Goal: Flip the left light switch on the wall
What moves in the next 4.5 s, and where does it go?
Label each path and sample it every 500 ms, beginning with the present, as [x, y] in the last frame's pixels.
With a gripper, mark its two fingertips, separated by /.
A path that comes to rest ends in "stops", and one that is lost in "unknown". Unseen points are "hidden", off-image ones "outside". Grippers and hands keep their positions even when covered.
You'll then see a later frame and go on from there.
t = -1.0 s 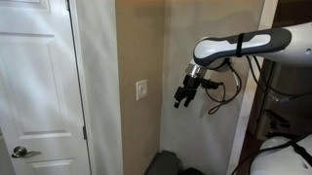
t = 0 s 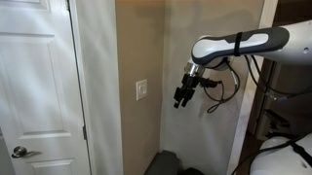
black robot gripper: [175, 107]/[183, 106] [167, 101]/[171, 101] [159, 96]/[160, 96] [150, 93]/[151, 93] [145, 89]/[146, 89] [143, 88]/[144, 88] [142, 87]/[143, 88] [142, 89]/[144, 89] [144, 91]/[145, 92] [145, 93]/[146, 93]

